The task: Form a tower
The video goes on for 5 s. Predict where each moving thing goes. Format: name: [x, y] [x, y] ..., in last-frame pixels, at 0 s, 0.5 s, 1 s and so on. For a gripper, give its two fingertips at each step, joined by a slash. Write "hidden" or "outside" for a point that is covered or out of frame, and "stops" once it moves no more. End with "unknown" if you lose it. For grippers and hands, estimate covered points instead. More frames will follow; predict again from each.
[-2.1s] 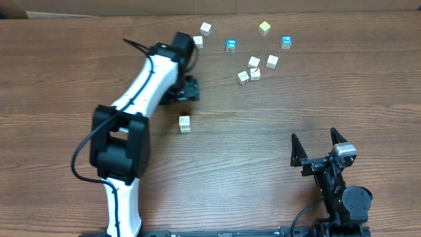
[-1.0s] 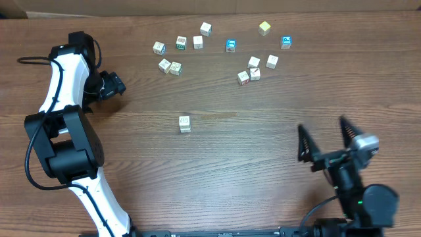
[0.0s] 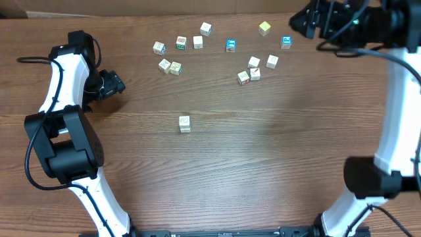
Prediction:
robot's right gripper: [294, 28]/[319, 36] [223, 69]/[247, 72] [182, 109]/[206, 107] [173, 118]/[194, 114] [177, 119]/[194, 116] [176, 125]/[193, 122] [179, 125]/[196, 123] [184, 124]/[191, 123] [171, 121]/[199, 114] [189, 73]/[220, 72] [219, 111]/[219, 111]

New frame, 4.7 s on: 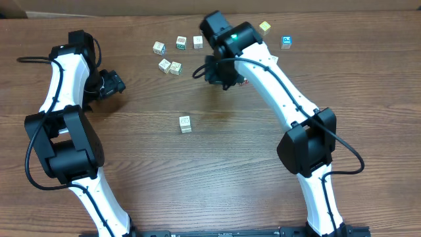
robot's right gripper: [217, 83]/[221, 83] [211, 122]/[211, 122] [200, 128]/[200, 128] [196, 131]/[196, 131] [193, 133]/[193, 133] [199, 129]/[199, 129] [221, 67]/[247, 68] [239, 64]/[251, 62] [237, 76]/[249, 73] [236, 80]/[248, 77] [242, 83]/[247, 82]

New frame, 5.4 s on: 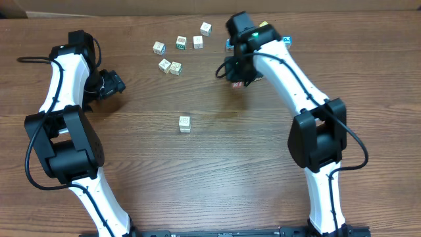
white block with red side: [237, 82] [218, 110] [213, 121] [213, 123] [214, 123] [216, 123] [221, 122] stops
robot's right gripper: [232, 80]/[238, 80] [210, 108]/[226, 106] [213, 116]/[233, 114] [210, 121]/[229, 117] [210, 124]/[229, 120] [211, 125]/[224, 122] [215, 121]/[229, 118] [209, 116]/[237, 111] [216, 120]/[232, 117] [217, 122]/[226, 120] [217, 124]/[229, 122]

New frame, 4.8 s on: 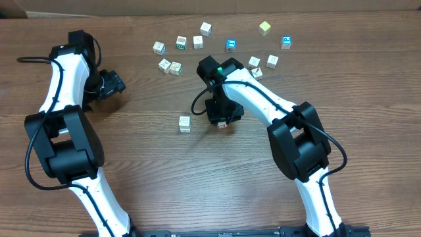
white block with red side: [222, 122] [222, 122] [222, 122] [222, 122] [218, 110] [212, 97] [191, 111] [184, 111] [180, 113] [180, 116] [182, 119]
robot's right gripper: [217, 124]/[229, 121] [218, 124]/[227, 122] [217, 123]/[227, 121] [217, 122]/[226, 121] [220, 122]/[226, 120] [210, 96]/[216, 95] [190, 108]/[197, 109] [183, 109]/[189, 109] [178, 109]/[184, 110] [180, 115]/[186, 115] [182, 118]/[188, 118]

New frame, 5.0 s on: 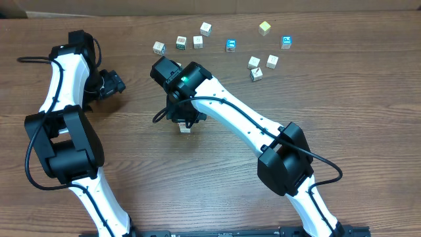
robot's right gripper: [182, 118]/[188, 118] [183, 115]/[189, 115] [184, 118]/[190, 118] [181, 118]/[192, 118] [177, 117]/[195, 118] [176, 106]/[197, 108] [214, 107]/[215, 107] [208, 116]/[208, 116] [206, 119]/[206, 119] [202, 120]/[202, 120] [199, 126]/[199, 126]

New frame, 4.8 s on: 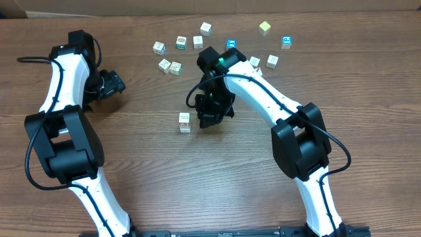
robot's right gripper: [203, 127]/[203, 127] [195, 124]/[195, 124] [193, 123]/[193, 123] [193, 123]/[193, 123] [197, 124]/[197, 124] [196, 124]/[196, 124] [195, 125]/[195, 125] [193, 126]/[193, 126] [193, 126]/[193, 126] [197, 120]/[197, 120] [196, 118]/[196, 118]

